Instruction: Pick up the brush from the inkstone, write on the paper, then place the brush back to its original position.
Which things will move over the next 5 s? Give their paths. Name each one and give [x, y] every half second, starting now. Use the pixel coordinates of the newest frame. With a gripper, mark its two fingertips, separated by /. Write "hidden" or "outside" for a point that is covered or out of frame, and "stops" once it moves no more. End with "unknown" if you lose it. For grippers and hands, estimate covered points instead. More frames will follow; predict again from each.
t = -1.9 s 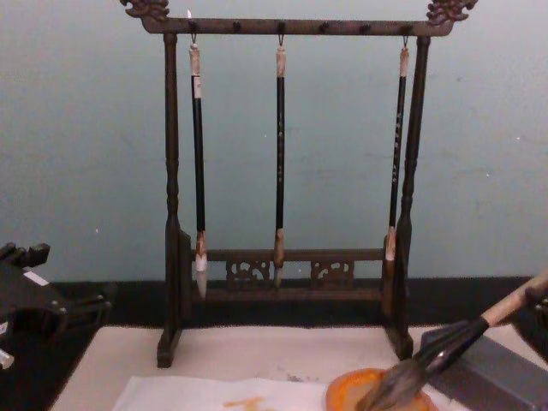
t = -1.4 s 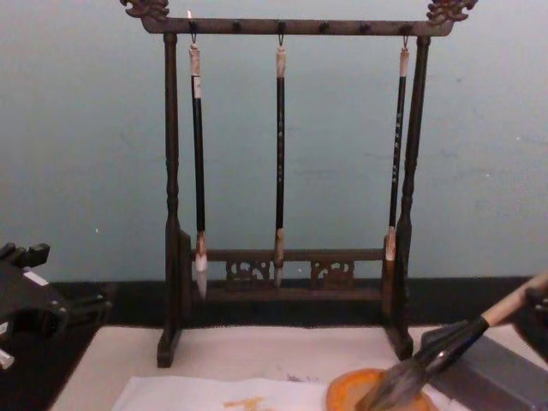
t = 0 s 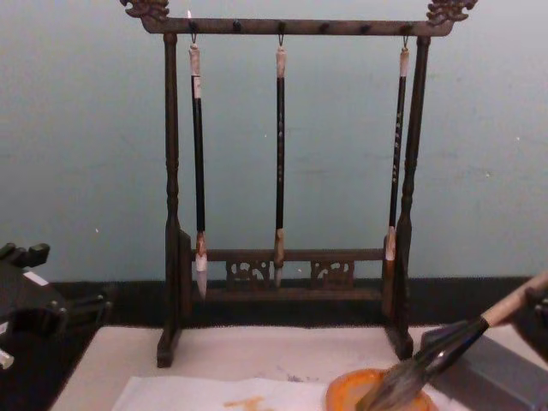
right gripper: [532, 296]/[527, 287] [529, 295]/[526, 286] [527, 293]/[524, 285] [532, 293]/[528, 285] [537, 293]/[533, 284] [542, 291]/[534, 282] [544, 280]/[521, 272] [545, 284]/[509, 266] [545, 286]/[504, 265] [545, 288]/[504, 266] [541, 293]/[500, 269]

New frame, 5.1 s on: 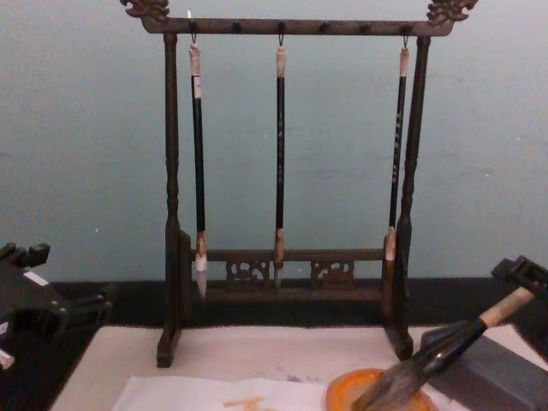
large calligraphy brush: [452, 344] [452, 344] [452, 344] [452, 344] [451, 331] [448, 301] [445, 271] [441, 258] [438, 259] [446, 272] [454, 284]
right gripper: [540, 295]/[498, 270] [538, 298]/[493, 270] [528, 296]/[499, 276] [519, 293]/[504, 283] [508, 279]/[506, 275] [497, 246]/[501, 245] [486, 213]/[497, 216] [470, 199]/[486, 203] [456, 202]/[475, 205] [459, 222]/[480, 222] [462, 242]/[485, 238]

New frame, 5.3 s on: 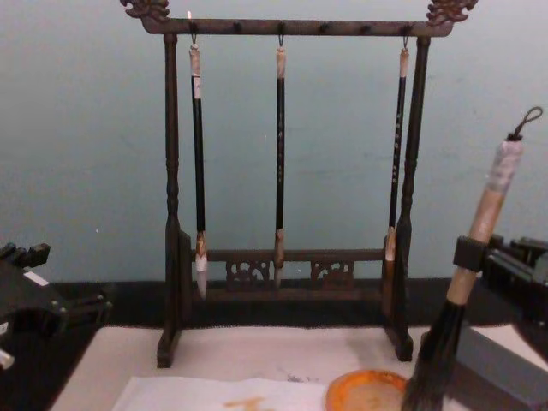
large calligraphy brush: [459, 291] [452, 301] [451, 307] [453, 309] [456, 309] [467, 289] [469, 267] [463, 270] [458, 291] [454, 314] [450, 320]
right gripper: [464, 253]/[488, 247] [457, 264]/[480, 257] [456, 275]/[479, 268] [455, 289]/[479, 279] [454, 297]/[479, 284] [474, 253]/[499, 244] [499, 196]/[521, 196] [512, 188]/[529, 191] [517, 213]/[530, 218] [518, 246]/[528, 253] [514, 255]/[523, 262]

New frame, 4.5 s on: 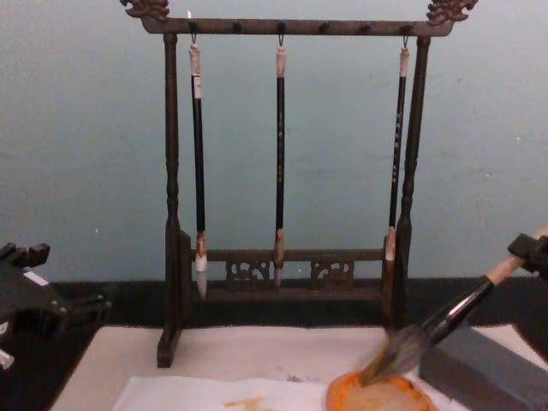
large calligraphy brush: [454, 314] [450, 320] [447, 326] [446, 334] [447, 340] [448, 343] stops
right gripper: [518, 246]/[528, 253] [514, 255]/[523, 262] [510, 265]/[519, 272] [509, 277]/[517, 282] [511, 284]/[518, 289] [512, 290]/[516, 289] [515, 291]/[512, 286] [523, 292]/[505, 281] [541, 297]/[498, 270] [545, 302]/[511, 272] [537, 296]/[542, 278]

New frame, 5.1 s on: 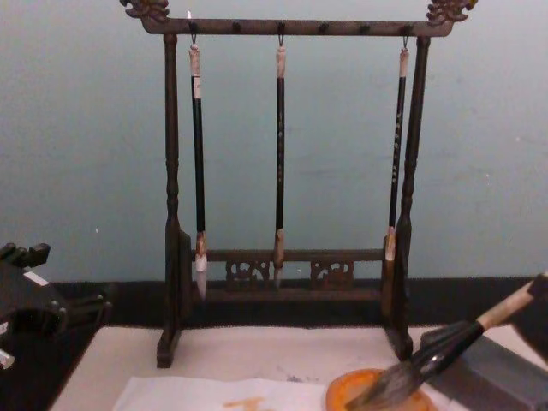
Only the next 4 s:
right gripper: [533, 289]/[546, 277] [486, 319]/[546, 289] [471, 322]/[542, 295] stops

